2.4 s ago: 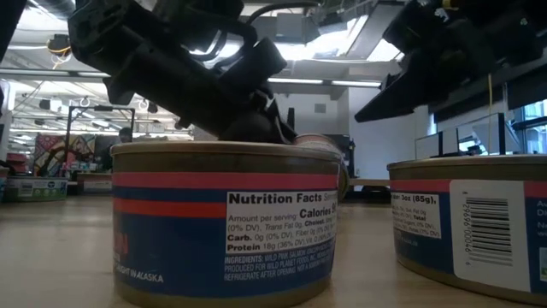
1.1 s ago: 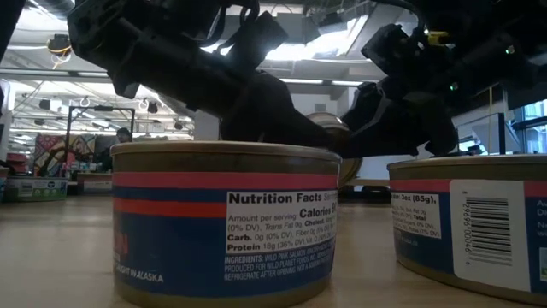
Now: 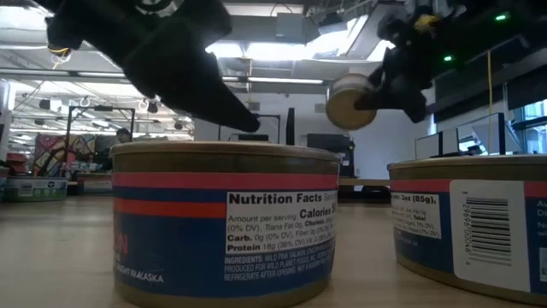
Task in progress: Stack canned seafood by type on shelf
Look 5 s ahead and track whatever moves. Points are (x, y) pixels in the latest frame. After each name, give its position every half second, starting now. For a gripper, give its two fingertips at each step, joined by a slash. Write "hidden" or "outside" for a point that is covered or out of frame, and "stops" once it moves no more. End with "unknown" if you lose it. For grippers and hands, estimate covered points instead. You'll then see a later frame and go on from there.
blue and pink seafood can: (351, 102) (338, 112) (327, 129) (320, 139) (315, 144) (315, 143) (314, 143) (314, 142) (314, 145) (313, 148) (312, 150)
robot's right gripper: (355, 95)/(358, 82) (337, 102)/(342, 92) (327, 127)/(333, 119) (313, 135)/(320, 126) (314, 140)/(321, 130) (320, 142)/(328, 128) (320, 147)/(327, 133) (323, 146)/(328, 132) (327, 150)/(331, 135) (333, 146)/(336, 130) (347, 107)/(347, 95)

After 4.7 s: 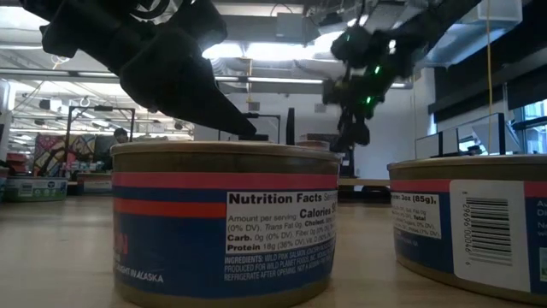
blue salmon can with red stripe: (226, 224) (226, 224) (226, 224) (225, 223) (224, 222) (208, 212) (169, 202) (154, 198) stops
robot's left gripper: (251, 133)/(253, 133) (251, 133)/(253, 133) (266, 109)/(270, 100) (297, 66)/(297, 31) (258, 135)/(244, 101) (206, 183)/(184, 191) (153, 153)/(129, 167) (295, 42)/outside (332, 120)/(357, 92) (333, 121)/(359, 95) (336, 121)/(358, 103)
robot's right gripper: (335, 135)/(337, 119) (365, 95)/(358, 90) (442, 49)/(407, 74) outside/(481, 62) outside/(534, 76) outside/(535, 118) outside/(524, 127) outside/(543, 77) outside outside outside

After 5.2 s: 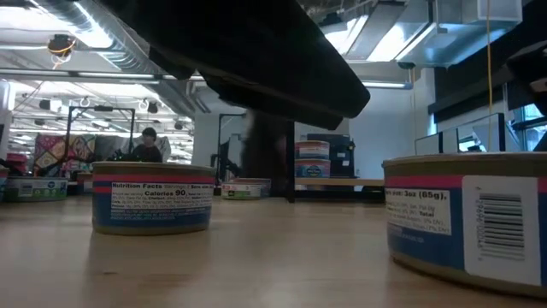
blue and pink can with barcode: (494, 226) (514, 180) (516, 177) (517, 177) (517, 177) (522, 185) (529, 196) (545, 221) (545, 221) (518, 219) (415, 205)
robot's left gripper: (337, 120)/(357, 105) (340, 119)/(357, 109) (365, 98)/(393, 71) (442, 34)/outside (462, 92)/outside (476, 115)/outside (452, 150)/(545, 133) (404, 208)/(469, 224) (431, 160)/(514, 146) (417, 173)/(487, 172) (323, 145)/(347, 143)
robot's right gripper: outside outside outside outside outside outside outside (533, 113)/(530, 114) outside outside (437, 127)/(436, 127)

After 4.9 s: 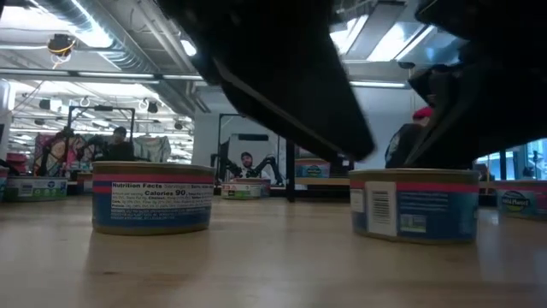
blue and pink can with barcode: (415, 205) (416, 205) (416, 205) (415, 205) (415, 205) (419, 202) (424, 200) (429, 198) stops
robot's left gripper: (332, 151)/(360, 149) (339, 143)/(365, 145) (345, 144)/(368, 148) (356, 137)/(381, 139) (356, 137)/(380, 140) (355, 137)/(380, 140) (359, 134)/(376, 143) (371, 126)/(362, 155) (397, 138)/(375, 185) (401, 172)/(374, 223) (414, 168)/(392, 220)
robot's right gripper: (425, 148)/(424, 148) (460, 112)/(459, 113) (451, 137)/(450, 137) (451, 142)/(450, 143) (442, 154)/(441, 154) (444, 160)/(443, 160) (459, 166)/(458, 166) (464, 170)/(463, 170) stops

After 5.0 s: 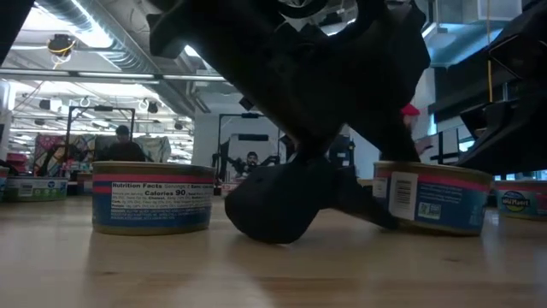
blue and pink can with barcode: (432, 198) (435, 194) (437, 189) (452, 193) (452, 192) (443, 179) (445, 176) (447, 174) (450, 171) (453, 176) (448, 170)
robot's left gripper: (414, 168)/(392, 220) (428, 153)/(407, 207) (439, 142)/(421, 198) (432, 145)/(413, 200) (431, 148)/(414, 203) (464, 94)/(461, 151) (459, 117)/(466, 161) (463, 105)/(469, 141) (455, 109)/(464, 137) (416, 97)/(426, 123) (372, 163)/(387, 194)
robot's right gripper: (464, 174)/(463, 173) (464, 174)/(463, 174) (467, 173)/(466, 173) (483, 167)/(481, 167) (464, 155)/(462, 155) (465, 158)/(464, 158) (468, 160)/(467, 160) (473, 158)/(471, 158) (473, 151)/(471, 151) (466, 132)/(465, 133) (446, 81)/(444, 82)

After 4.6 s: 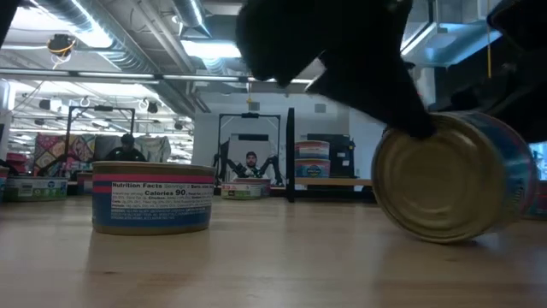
blue and pink can with barcode: (454, 177) (447, 168) (433, 205) (430, 214) (430, 214) (427, 212) (415, 210) (403, 207) (394, 204) (387, 202) (380, 200)
robot's left gripper: (406, 108)/(419, 133) (377, 164)/(395, 195) (324, 180)/(329, 215) (339, 113)/(353, 131) (390, 115)/(416, 114) (382, 172)/(383, 172) (357, 197)/(357, 197) (342, 194)/(343, 194) (334, 202)/(334, 202) (333, 202)/(333, 203) (320, 209)/(320, 210)
robot's right gripper: (467, 119)/(466, 119) (428, 88)/(426, 88) (407, 103)/(406, 103) (468, 110)/(467, 110) (535, 122)/(533, 123) outside/(520, 144) outside/(505, 124) outside/(485, 82) (529, 95)/(447, 87) (509, 151)/(437, 104) (496, 182)/(429, 124)

